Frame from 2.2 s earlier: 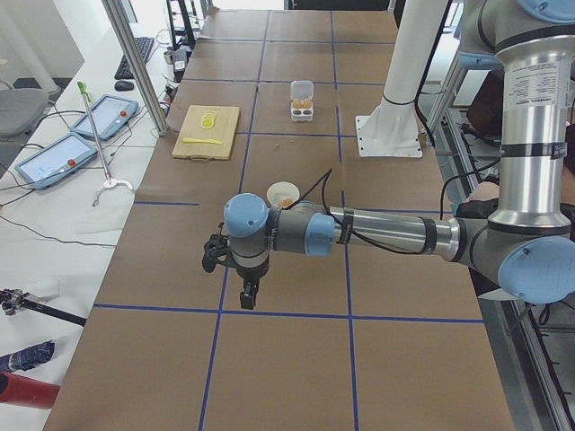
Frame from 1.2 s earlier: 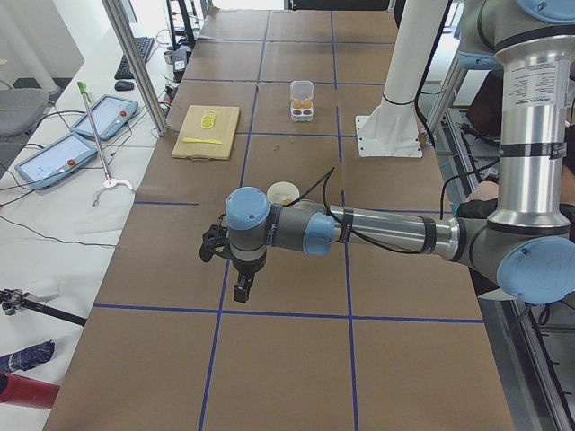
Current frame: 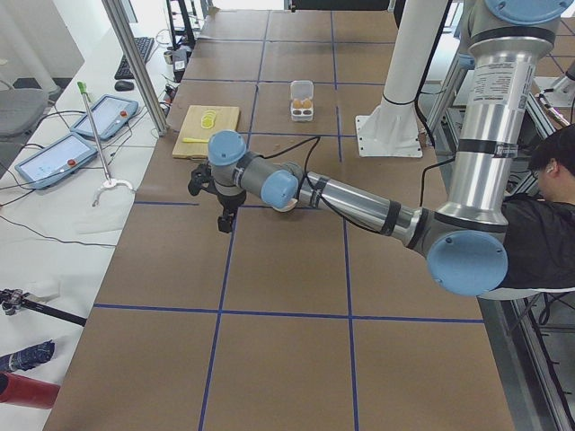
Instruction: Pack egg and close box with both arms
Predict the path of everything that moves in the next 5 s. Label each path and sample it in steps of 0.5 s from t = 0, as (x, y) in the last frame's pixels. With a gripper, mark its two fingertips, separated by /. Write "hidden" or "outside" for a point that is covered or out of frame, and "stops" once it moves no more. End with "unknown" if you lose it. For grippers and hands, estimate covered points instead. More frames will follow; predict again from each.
robot's left gripper: (229, 228)/(240, 204) (205, 195)/(220, 174) (224, 181)/(236, 159) (251, 184)/(255, 163) (276, 197)/(276, 181) (282, 205)/(281, 189) (282, 203)/(281, 188) stops

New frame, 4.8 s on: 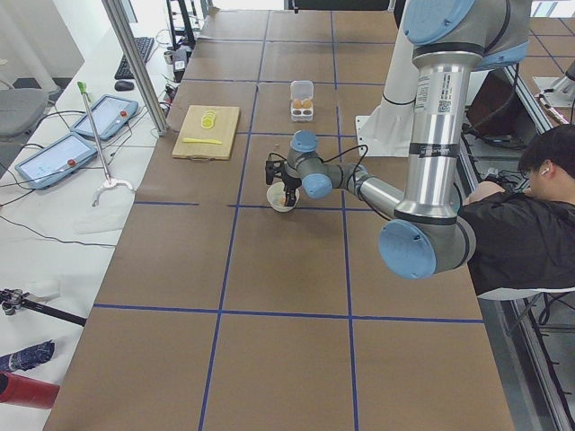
brown egg: (286, 201) (288, 199) (290, 198) (292, 196) (292, 196) (292, 196) (292, 196) (292, 195) (289, 193) (286, 189) (279, 161)
robot's left gripper: (287, 206)/(286, 192) (285, 200)/(284, 186) (285, 201)/(285, 187) (285, 202)/(285, 189) (285, 202)/(286, 188) (285, 201)/(287, 188) (285, 201)/(286, 191) (285, 201)/(287, 191) (284, 199)/(285, 190) (279, 194)/(281, 185) (268, 171)/(270, 162)

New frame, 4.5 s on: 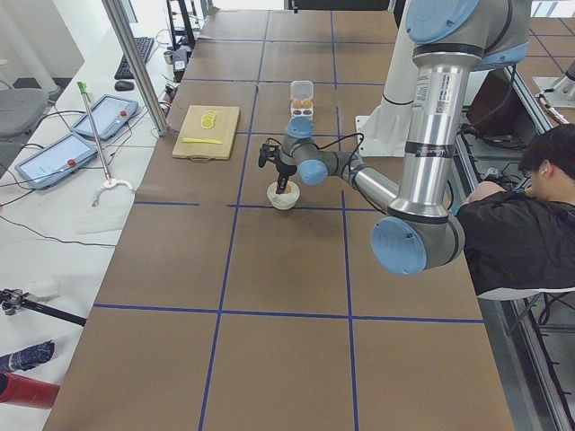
brown egg: (286, 189) (278, 159) (271, 130) (273, 113) (282, 106) (292, 100) (297, 102) (300, 107) (304, 109) stops
robot's left gripper: (278, 193)/(280, 184) (267, 169)/(270, 159) (259, 131)/(262, 122) (266, 109)/(273, 101) (285, 92)/(293, 85) (290, 91)/(298, 85) (295, 100)/(303, 96) (298, 103)/(305, 98) (301, 103)/(309, 98) stops

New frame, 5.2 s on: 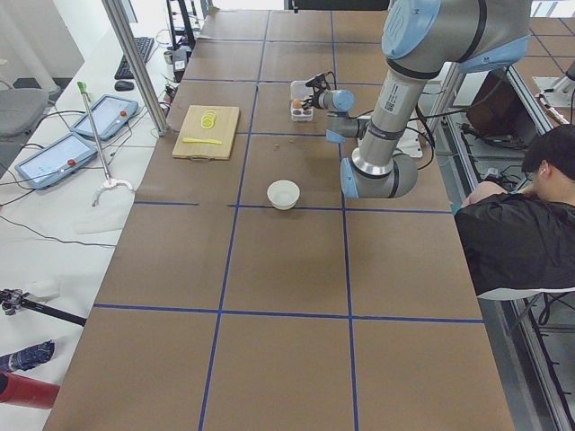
robot's left gripper: (303, 102)/(310, 98) (302, 102)/(311, 97) (302, 100)/(313, 94) (294, 93)/(308, 86) (276, 106)/(291, 94) (249, 136)/(258, 120) (227, 186)/(235, 168) (226, 259)/(237, 234) (232, 297)/(243, 267) stops
robot's right gripper: (297, 14)/(296, 8) (297, 14)/(296, 8) (297, 14)/(296, 8) (297, 14)/(296, 8) (296, 13)/(295, 6) (287, 7)/(286, 1) (286, 7)/(284, 2) (290, 10)/(288, 8) (293, 35)/(292, 30) (302, 62)/(301, 56) (310, 89)/(309, 83)

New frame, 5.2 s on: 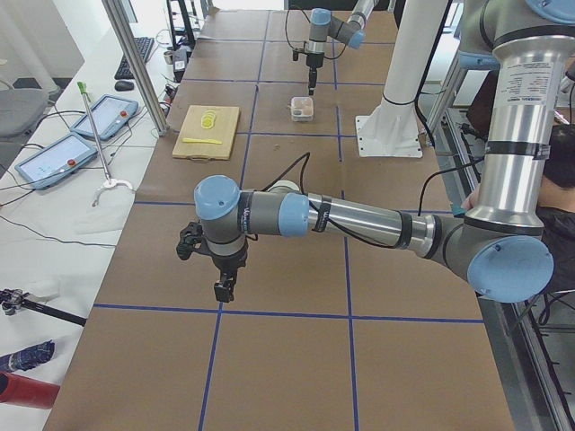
robot's left gripper: (230, 298)/(242, 267) (236, 305)/(246, 274) (254, 321)/(262, 288) (253, 321)/(263, 289) (248, 317)/(259, 286) (247, 315)/(259, 284) (248, 315)/(260, 284) (262, 327)/(271, 295) stops
robot's right gripper: (311, 96)/(311, 90) (304, 94)/(305, 87) (288, 73)/(289, 65) (273, 40)/(271, 30) (277, 13)/(274, 3) (289, 7)/outside (294, 10)/(293, 1) (298, 11)/(297, 2) stops

